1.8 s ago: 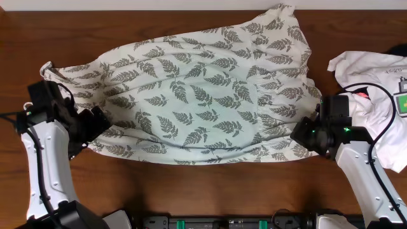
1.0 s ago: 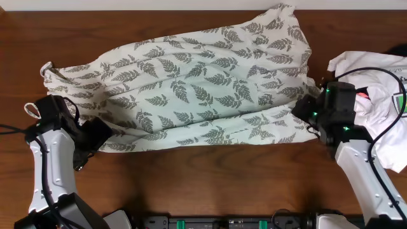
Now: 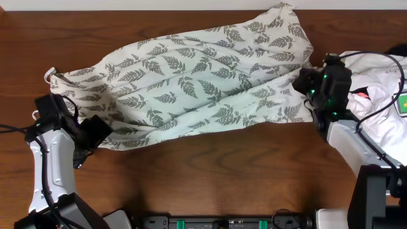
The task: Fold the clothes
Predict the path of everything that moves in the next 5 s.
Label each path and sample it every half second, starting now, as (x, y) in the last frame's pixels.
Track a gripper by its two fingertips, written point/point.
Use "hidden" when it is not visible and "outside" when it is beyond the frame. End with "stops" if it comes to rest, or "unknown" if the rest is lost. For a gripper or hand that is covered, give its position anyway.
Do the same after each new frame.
robot's left gripper: (85, 153)/(107, 130) (89, 154)/(110, 131) (90, 154)/(111, 131) (89, 153)/(111, 131) (90, 154)/(111, 131) (93, 158)/(114, 135) (102, 158)/(118, 134) (106, 138)/(106, 137) (102, 151)/(111, 137) (101, 146)/(109, 133) (105, 137)/(106, 137)
robot's right gripper: (302, 68)/(302, 68) (292, 62)/(292, 62) (291, 57)/(291, 57) (287, 56)/(287, 56) (279, 65)/(287, 68) (288, 68)/(303, 71) (290, 91)/(301, 94) (293, 96)/(298, 97) (294, 96)/(298, 97) (294, 101)/(298, 102) (294, 101)/(298, 102)

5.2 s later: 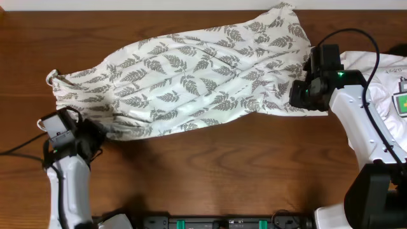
robot's left gripper: (97, 129)/(98, 128) (81, 117)/(82, 117) (85, 117)/(85, 116) (81, 117)/(81, 117) (70, 113)/(70, 112) (74, 113)/(74, 113) (61, 97)/(62, 96) (53, 96)/(60, 87) (37, 122)/(49, 101) (36, 125)/(42, 103) (41, 121)/(44, 107)
robot's right gripper: (294, 100)/(298, 101) (294, 100)/(298, 101) (295, 96)/(295, 96) (287, 94)/(287, 94) (290, 96)/(290, 96) (291, 97)/(291, 97) stops

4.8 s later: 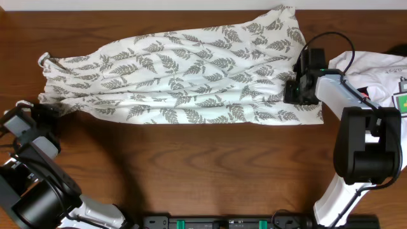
robot's left gripper: (40, 125)/(45, 104) (45, 125)/(48, 105) (45, 116)/(44, 110) (48, 119)/(47, 103) (48, 122)/(45, 110) (43, 111)/(42, 110) (51, 120)/(48, 107) (52, 122)/(47, 109) (44, 102)/(44, 102) (32, 85)/(32, 84) (42, 85)/(42, 85)

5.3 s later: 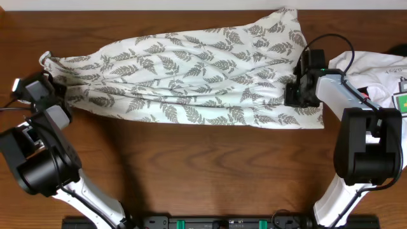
white fern-print dress: (191, 77) (191, 77) (192, 77) (194, 79) (202, 89) (211, 103) stops
robot's left gripper: (45, 91)/(46, 90) (43, 97)/(54, 81) (40, 94)/(52, 79) (65, 106)/(78, 94) (72, 118)/(84, 106) (80, 134)/(93, 122) (78, 136)/(93, 121) stops
robot's right gripper: (292, 103)/(292, 103) (292, 103)/(292, 103) (292, 103)/(292, 103) (293, 108)/(293, 108) (304, 120)/(304, 120) (313, 135)/(315, 136) (315, 120)/(325, 123) (303, 108)/(324, 108) (302, 109)/(322, 103) (307, 109)/(313, 107) (314, 97)/(314, 97)

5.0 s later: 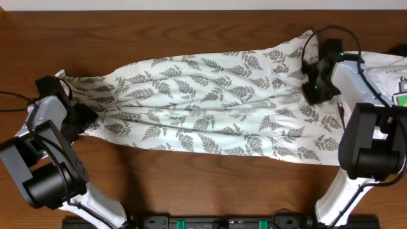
white fern-print dress: (211, 104) (211, 103) (210, 101) (211, 101) (212, 101) (212, 102) (212, 102) (212, 103) (211, 109) (209, 114) (209, 114)
robot's left gripper: (77, 137)/(94, 121) (77, 137)/(94, 121) (77, 137)/(94, 121) (77, 137)/(94, 121) (75, 138)/(93, 120) (84, 123)/(101, 107) (110, 116)/(117, 112) (118, 126)/(124, 122) (111, 136)/(120, 130) (102, 142)/(120, 130) (93, 126)/(113, 112)
robot's right gripper: (314, 97)/(314, 97) (300, 64)/(300, 64) (307, 64)/(307, 64) (307, 72)/(318, 71) (310, 94)/(316, 94) (309, 113)/(310, 113) (309, 115)/(309, 115) (306, 125)/(307, 125) (304, 137)/(306, 137) (304, 143)/(304, 143) (307, 120)/(307, 120)

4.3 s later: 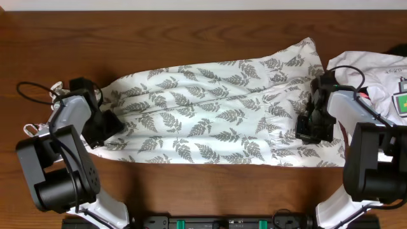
robot's left gripper: (103, 142)/(119, 131) (101, 139)/(119, 127) (75, 96)/(97, 80) (50, 84)/(73, 68) (73, 98)/(94, 85) (85, 83)/(106, 73) (91, 81)/(114, 74) (82, 83)/(104, 73) (56, 54)/(83, 44) (35, 52)/(57, 37) (52, 63)/(71, 49)
robot's right gripper: (304, 144)/(304, 144) (304, 139)/(304, 139) (310, 99)/(311, 99) (309, 101)/(311, 102) stops

